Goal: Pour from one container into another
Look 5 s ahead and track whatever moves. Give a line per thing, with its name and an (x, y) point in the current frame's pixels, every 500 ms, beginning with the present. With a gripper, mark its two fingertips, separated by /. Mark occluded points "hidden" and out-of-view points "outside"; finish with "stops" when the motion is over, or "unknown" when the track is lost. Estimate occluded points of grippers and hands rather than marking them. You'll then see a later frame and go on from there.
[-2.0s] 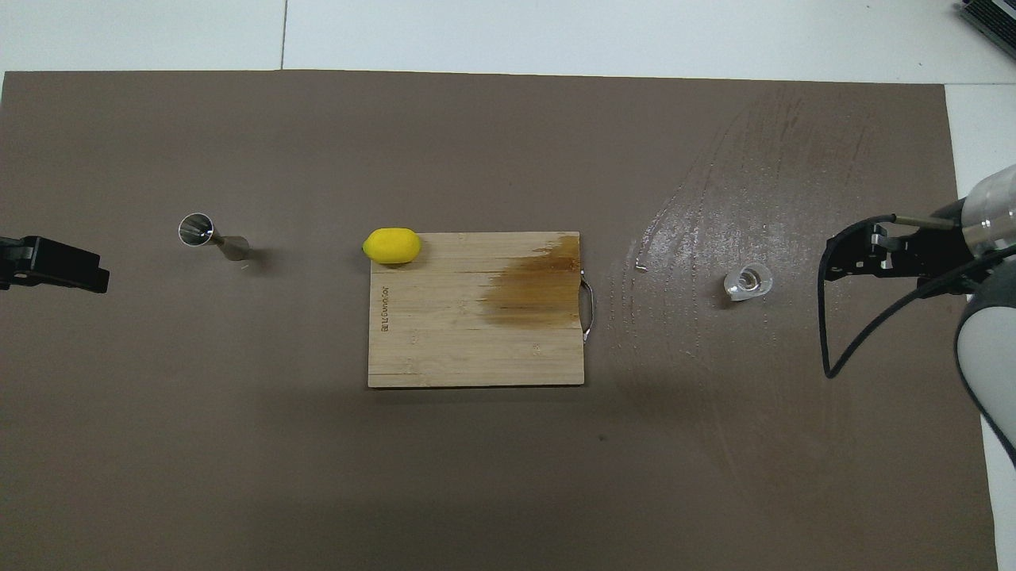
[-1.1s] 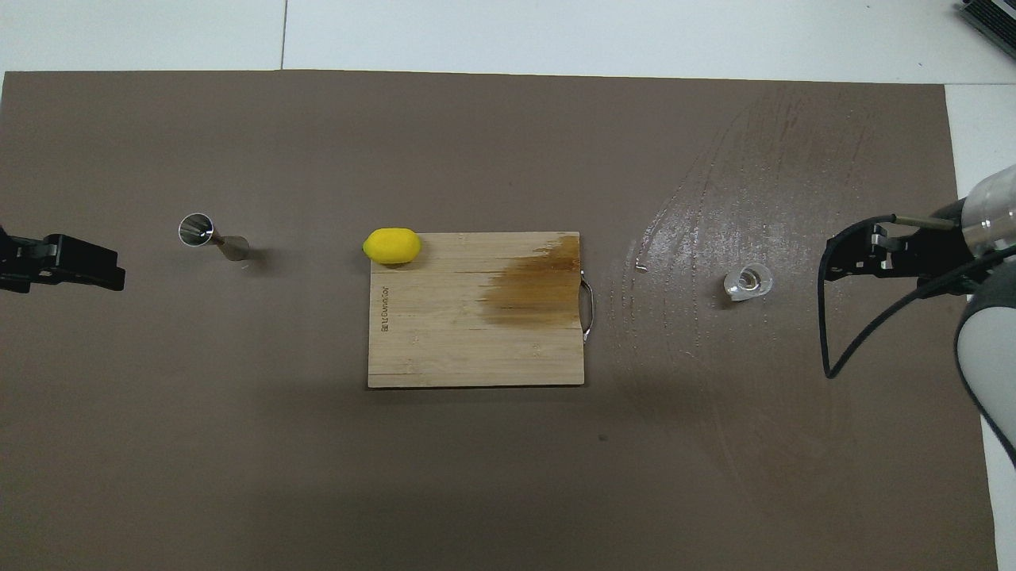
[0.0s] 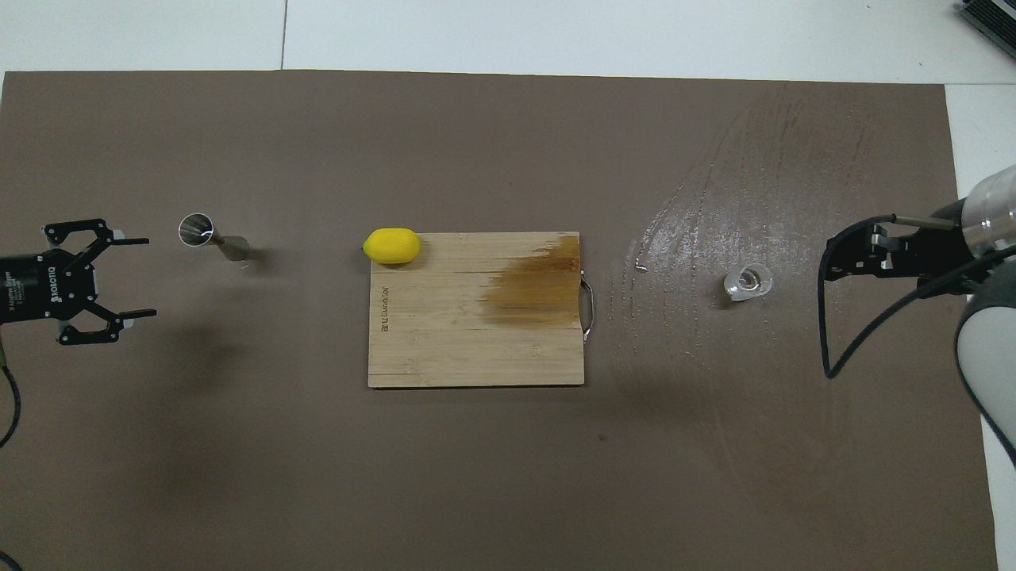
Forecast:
metal jigger: (214, 238) (214, 238) (214, 238) (214, 238) (214, 238) (214, 238) (215, 238) (234, 226) (348, 215) (478, 233) (524, 257)
robot's left gripper: (141, 239)/(148, 305) (146, 244)/(180, 292) (158, 224)/(197, 262) (164, 215)/(203, 251) (181, 209)/(219, 244) (180, 210)/(216, 242) (191, 215)/(213, 233) (211, 204)/(231, 225) (334, 172)/(352, 197) (467, 205)/(487, 232) (520, 236)/(538, 262)
robot's right gripper: (917, 287)/(832, 271) (917, 287)/(832, 271) (917, 287)/(832, 271) (917, 287)/(832, 271) (917, 287)/(832, 271) (917, 287)/(832, 271) (917, 287)/(832, 271) (917, 287)/(832, 271) (917, 287)/(832, 271) (918, 289)/(832, 272) (924, 264)/(839, 244)

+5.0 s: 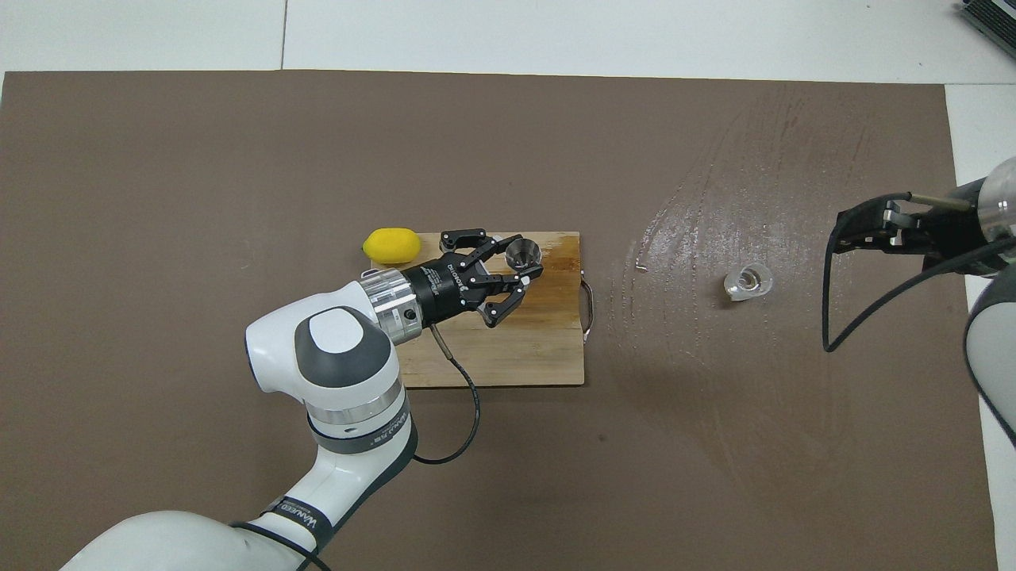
metal jigger: (524, 257) (537, 267) (537, 270) stops
small clear glass: (748, 284) (748, 284) (748, 284) (748, 284) (748, 284) (748, 284) (747, 279) (730, 263) (663, 238) (616, 232) (589, 237)
robot's left gripper: (520, 236)/(538, 262) (533, 244)/(551, 270) (532, 247)/(550, 273) (519, 238)/(551, 286) (481, 191)/(515, 249) (378, 121)/(404, 191) (259, 56)/(272, 132) (241, 106)/(209, 167) (210, 198)/(137, 222) (155, 270)/(72, 270) (114, 283)/(24, 286)
robot's right gripper: (924, 265)/(839, 245) (899, 272)/(832, 227) (827, 270)/(791, 218) (807, 291)/(788, 236) (782, 302)/(767, 250) (747, 309)/(737, 259) (738, 298)/(731, 270) (723, 281)/(718, 251) (648, 261)/(646, 229) (614, 254)/(613, 222) (594, 254)/(590, 221)

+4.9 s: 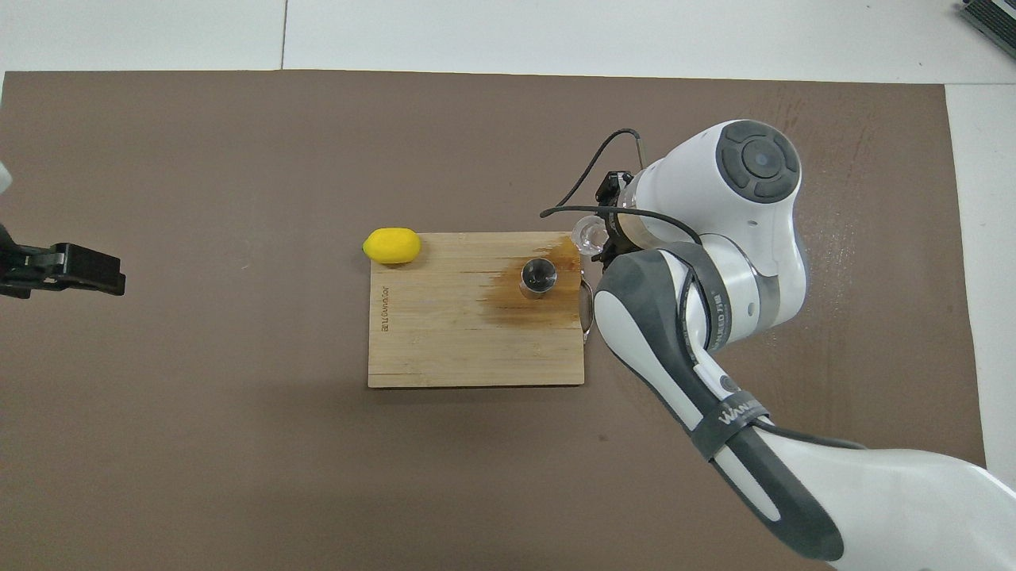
small clear glass: (592, 236) (571, 241) hidden hidden hidden hidden hidden hidden (571, 251) (631, 242) (703, 252)
robot's left gripper: (110, 281)/(20, 285) (125, 286)/(36, 288) (122, 286)/(33, 289) (122, 286)/(33, 289) (122, 286)/(33, 289) (122, 286)/(33, 289) (122, 286)/(33, 289) (122, 283)/(32, 286) (131, 268)/(44, 275) (129, 278)/(40, 282) (120, 279)/(31, 283)
robot's right gripper: (597, 256)/(594, 223) (578, 256)/(571, 223) (585, 265)/(573, 234) (586, 260)/(571, 229) (585, 259)/(568, 229) (583, 260)/(566, 229) (570, 271)/(555, 239) (574, 271)/(561, 238) (579, 270)/(571, 236) (628, 257)/(625, 224) (697, 269)/(696, 239)

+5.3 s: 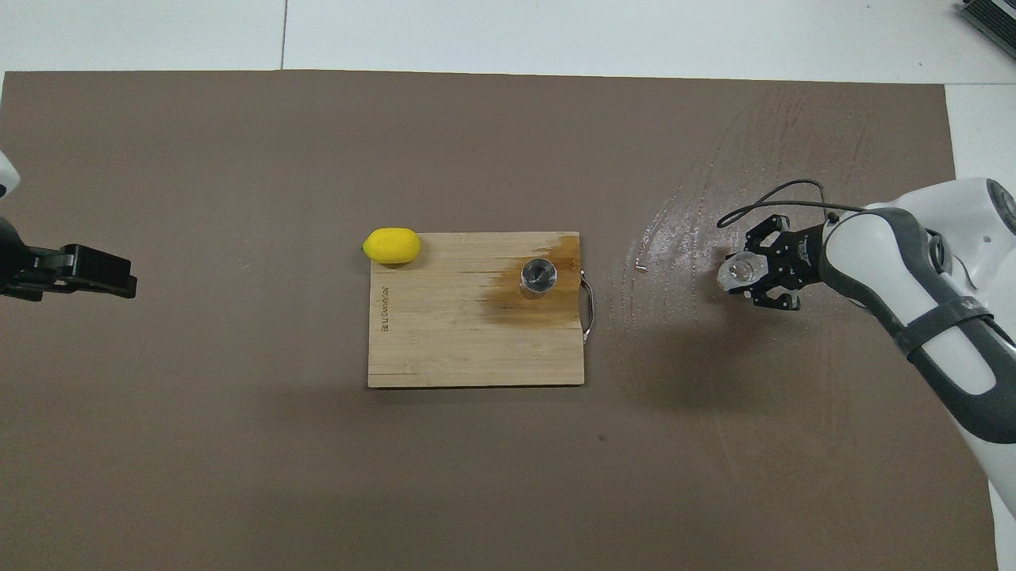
small clear glass: (741, 271) (757, 287) stops
robot's right gripper: (732, 290)/(728, 261) (755, 309)/(747, 264) (812, 297)/(794, 238) (799, 286)/(743, 255) (816, 240)/(746, 224) (901, 236)/(816, 220) (955, 264)/(868, 245) (943, 278)/(855, 261) (941, 282)/(852, 267) (941, 279)/(852, 264) (942, 271)/(853, 257)

